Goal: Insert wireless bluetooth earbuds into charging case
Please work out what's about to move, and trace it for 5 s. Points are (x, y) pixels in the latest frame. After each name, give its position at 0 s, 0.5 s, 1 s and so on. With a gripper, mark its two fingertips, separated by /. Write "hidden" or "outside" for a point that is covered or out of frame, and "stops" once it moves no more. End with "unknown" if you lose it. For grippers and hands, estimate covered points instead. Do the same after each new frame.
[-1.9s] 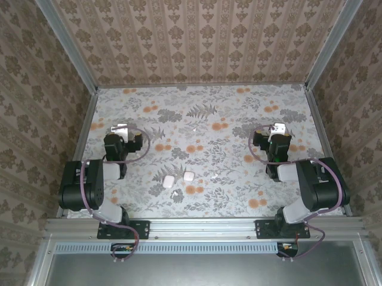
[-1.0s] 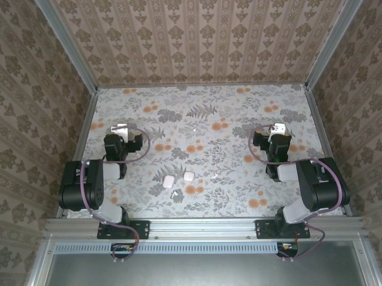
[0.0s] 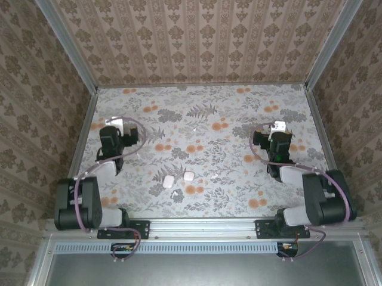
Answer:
white oblong charging case: (168, 182) (168, 182) (168, 182) hidden hidden hidden hidden hidden hidden (192, 158) (192, 158)
robot's left gripper: (110, 129)/(131, 127) (118, 137)/(137, 133) (121, 162)/(140, 157) (117, 163)/(136, 158) (111, 164)/(131, 158) (111, 165)/(131, 159) (111, 165)/(131, 159) (121, 164)/(141, 157) (150, 149)/(161, 146) (175, 149)/(180, 148) (190, 157)/(194, 156)
robot's right gripper: (260, 129)/(281, 131) (241, 126)/(262, 127) (179, 177)/(197, 173) (160, 181)/(176, 179) (157, 184)/(173, 181) (161, 183)/(175, 181) (168, 180)/(176, 178) (175, 176)/(182, 172) (189, 164)/(195, 159) stops

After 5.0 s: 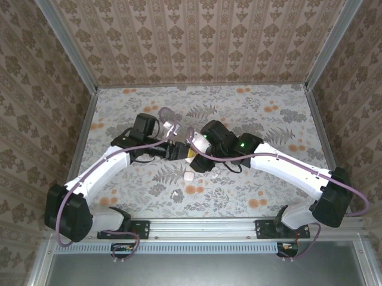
white oblong charging case: (192, 158) (193, 157) (190, 141) (190, 130) (191, 127) (196, 125) (197, 130) (196, 131) (196, 131) stops
robot's left gripper: (188, 156)/(193, 155) (192, 156)/(194, 155) (188, 144)/(189, 144) (184, 125)/(185, 126) (186, 125)/(186, 125) (180, 129)/(185, 132) (178, 130)/(183, 139) (191, 130)/(193, 136) (194, 130)/(194, 135) (195, 132)/(195, 134) (191, 133)/(192, 135)
robot's right gripper: (191, 163)/(195, 156) (194, 162)/(198, 155) (198, 149)/(209, 138) (192, 129)/(198, 128) (192, 125)/(193, 124) (199, 125)/(200, 124) (200, 128)/(201, 126) (199, 129)/(200, 127) (198, 130)/(199, 127) stops

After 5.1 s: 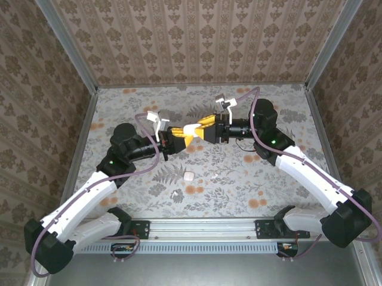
white oblong charging case: (192, 130) (190, 139) (189, 142) (189, 145) (189, 143) (187, 142) (171, 142) (159, 142) (151, 146) stops
robot's left gripper: (190, 134)/(192, 136) (188, 142)/(189, 144) (187, 146)/(188, 149) (187, 147)/(188, 150) (187, 148)/(187, 150) (185, 146)/(185, 149) (168, 141)/(170, 143) (157, 149)/(159, 151) (150, 153)/(152, 155) stops
robot's right gripper: (196, 130)/(197, 124) (201, 140)/(206, 127) (192, 149)/(198, 137) (192, 144)/(198, 133) (192, 137)/(199, 127) (192, 136)/(199, 127) (199, 136)/(208, 132) (183, 179)/(192, 176) (176, 192)/(183, 189) (173, 194)/(179, 192) (173, 195)/(180, 193)

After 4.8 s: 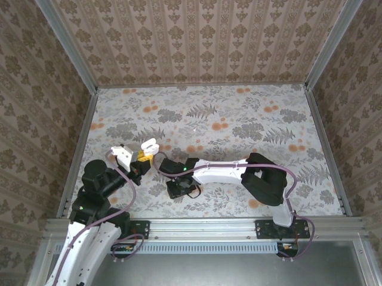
white oblong charging case: (150, 147) (150, 147) (150, 147) (150, 147) (153, 146) (156, 147) (160, 148) (163, 148) (164, 149) (165, 149) (167, 149)
robot's left gripper: (149, 154)/(151, 156) (149, 154)/(151, 156) (148, 154)/(151, 156) (148, 154)/(151, 156) (151, 152)/(154, 153) (154, 153)/(157, 154) (160, 154)/(162, 155) (162, 154)/(164, 156) (162, 155)/(164, 157) stops
robot's right gripper: (172, 194)/(179, 192) (176, 194)/(181, 192) (186, 184)/(189, 182) (200, 175)/(205, 170) (204, 160)/(211, 157) (201, 169)/(208, 168) (197, 169)/(205, 169) (197, 172)/(204, 171) (196, 172)/(203, 172) (197, 172)/(202, 172) (201, 165)/(205, 165)

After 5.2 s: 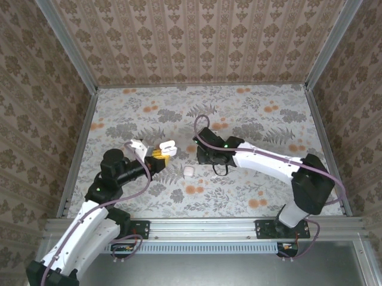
white oblong charging case: (168, 148) (173, 145) (177, 140) (178, 138) stops
robot's left gripper: (167, 154)/(169, 156) (172, 150)/(173, 152) (176, 146)/(178, 147) (177, 144)/(179, 145) stops
robot's right gripper: (201, 155)/(204, 155) (201, 139)/(204, 139) (191, 129)/(194, 128) (183, 131)/(186, 130) (178, 130)/(181, 129) (175, 133)/(178, 132) (174, 133)/(177, 133) (174, 136)/(178, 135) stops

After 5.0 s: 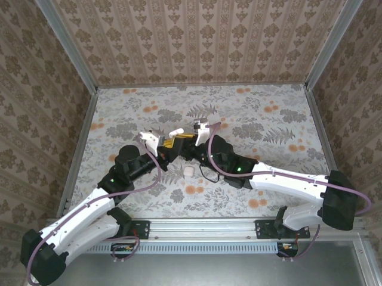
white oblong charging case: (177, 136) (178, 136) (179, 136) (180, 137) (180, 137) (181, 138) (181, 138) (183, 140) (185, 144) (187, 148) (187, 148)
white wireless earbud: hidden hidden (176, 139) (177, 140) (177, 140) (177, 141) (178, 141) (179, 143) (181, 147) (184, 151) (184, 151)
robot's left gripper: (177, 142)/(179, 144) (176, 141)/(178, 142) (179, 143)/(181, 145) (179, 143)/(181, 145) (179, 144)/(181, 146) (179, 144)/(181, 146) (180, 144)/(182, 146) (181, 146)/(183, 148) (184, 150)/(185, 153) stops
robot's right gripper: (172, 138)/(178, 136) (181, 135)/(188, 133) (175, 141)/(177, 140) (177, 143)/(178, 142) (178, 141)/(179, 140) (178, 141)/(180, 140) (184, 139)/(187, 138) (179, 143)/(182, 141) (182, 144)/(185, 142) (193, 142)/(197, 140) (224, 139)/(230, 140)

